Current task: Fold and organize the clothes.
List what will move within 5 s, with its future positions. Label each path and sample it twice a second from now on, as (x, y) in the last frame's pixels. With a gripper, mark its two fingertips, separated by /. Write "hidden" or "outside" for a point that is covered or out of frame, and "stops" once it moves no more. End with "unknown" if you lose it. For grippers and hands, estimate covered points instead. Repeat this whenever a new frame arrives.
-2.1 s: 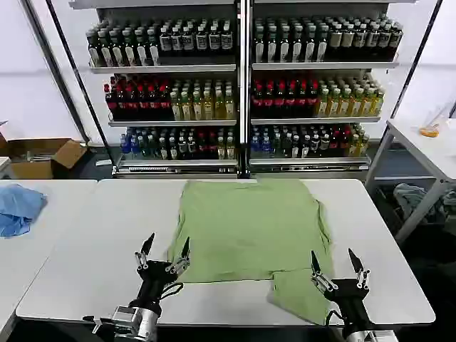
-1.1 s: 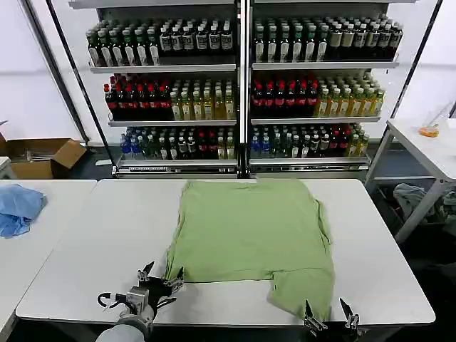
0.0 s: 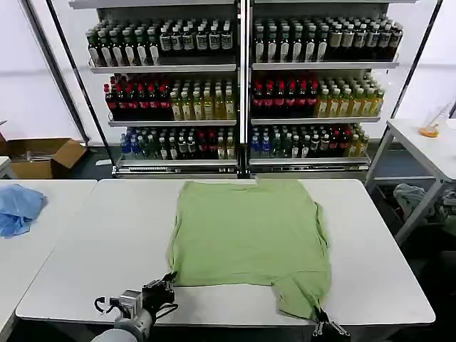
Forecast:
light green shirt: (253, 239) (253, 237) (252, 227) (251, 221) (250, 221) (250, 221) (250, 221) (250, 222) (249, 232) (249, 244) (249, 246)
robot's left gripper: (174, 271)/(175, 271) (173, 261)/(174, 261) (174, 245)/(175, 246) (179, 232)/(179, 232) (170, 229)/(193, 230) (164, 231)/(186, 232) (176, 236)/(176, 236) (178, 240)/(178, 240) (175, 249)/(175, 249) (158, 266)/(183, 269) (154, 251)/(179, 254)
robot's right gripper: (317, 305)/(317, 305) (330, 282)/(330, 282) (331, 251)/(331, 251) (326, 231)/(326, 231) (305, 233)/(329, 229) (309, 240)/(334, 237) (321, 247)/(321, 247) (319, 250)/(319, 250) (323, 259)/(323, 259) (317, 275)/(345, 272) (322, 243)/(350, 240)

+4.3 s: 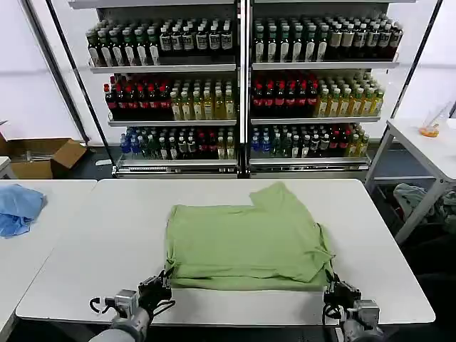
light green shirt: (249, 244) (249, 246) (249, 247) (249, 249) (249, 249) (249, 249) (247, 249) (245, 248) (243, 250) (242, 254) (242, 261)
robot's left gripper: (161, 262)/(184, 264) (154, 260)/(180, 264) (156, 229)/(180, 231) (167, 200)/(189, 202) (170, 198)/(190, 201) (182, 209)/(182, 209) (185, 212)/(185, 212) (181, 206)/(181, 206) (180, 204)/(181, 204) (177, 210)/(177, 210) (176, 226)/(177, 226)
robot's right gripper: (314, 271)/(341, 269) (323, 260)/(352, 256) (312, 223)/(337, 220) (294, 197)/(316, 196) (285, 190)/(306, 189) (290, 196)/(290, 196) (284, 200)/(284, 200) (286, 194)/(286, 194) (292, 190)/(292, 190) (301, 203)/(301, 203) (306, 227)/(306, 227)

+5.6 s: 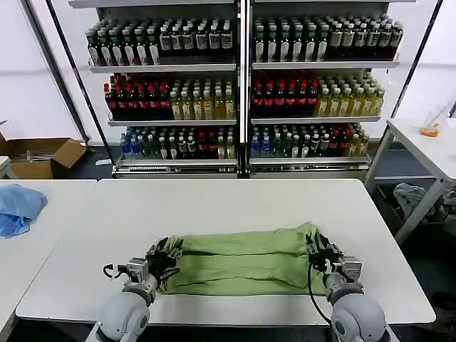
light green shirt: (242, 263) (242, 263) (242, 263) (238, 261) (206, 255) (188, 250) (202, 251) (213, 252) (215, 253) stops
robot's left gripper: (166, 237)/(188, 240) (156, 242)/(180, 243) (166, 247)/(169, 246) (167, 252)/(168, 252) (143, 240)/(144, 240) (118, 215)/(119, 215) (164, 209)/(165, 209) (205, 220)/(206, 219) (218, 224)/(238, 218) (225, 223)/(245, 217) (175, 227)/(197, 222)
robot's right gripper: (301, 235)/(325, 235) (306, 242)/(332, 240) (308, 245)/(334, 243) (308, 244)/(334, 242) (308, 239)/(334, 237) (308, 237)/(334, 234) (306, 235)/(332, 233) (306, 233)/(331, 231) stops

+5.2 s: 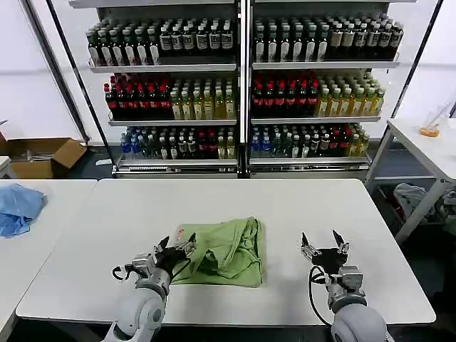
light green shirt: (217, 254) (217, 254) (222, 254) (214, 252) (157, 231) (166, 232) (176, 233) (197, 235) (204, 237) stops
robot's left gripper: (171, 232)/(193, 228) (175, 242)/(193, 240) (188, 244)/(189, 244) (184, 239)/(185, 239) (144, 211)/(144, 211) (117, 187)/(118, 187) (190, 220)/(191, 220) (230, 223)/(252, 234) (247, 217)/(270, 223) (184, 207)/(208, 207) (151, 217)/(176, 215)
robot's right gripper: (305, 233)/(330, 230) (305, 231)/(331, 229) (304, 231)/(330, 229) (304, 232)/(330, 230) (305, 229)/(331, 227) (304, 229)/(330, 227) (307, 229)/(334, 227) (307, 230)/(334, 227) (299, 230)/(325, 228) (257, 231)/(280, 233) (243, 229)/(244, 229)

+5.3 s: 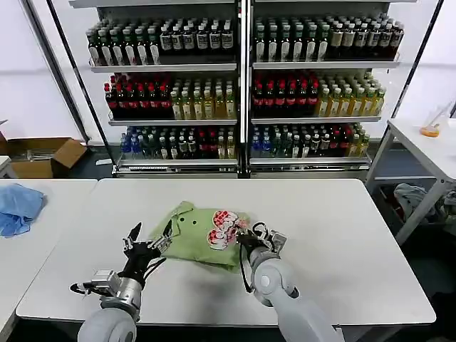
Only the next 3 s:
light green shirt: (204, 236) (217, 231) (244, 223) stops
robot's left gripper: (144, 220)/(170, 218) (140, 223)/(166, 221) (146, 226)/(172, 225) (148, 226)/(174, 226) (144, 226)/(171, 226) (142, 229)/(170, 229) (140, 232)/(169, 233)
robot's right gripper: (241, 228)/(241, 228) (251, 220)/(251, 220) (266, 211)/(286, 209) (283, 204)/(305, 199) (302, 215)/(327, 212) (309, 225)/(337, 221) (313, 226)/(343, 222)

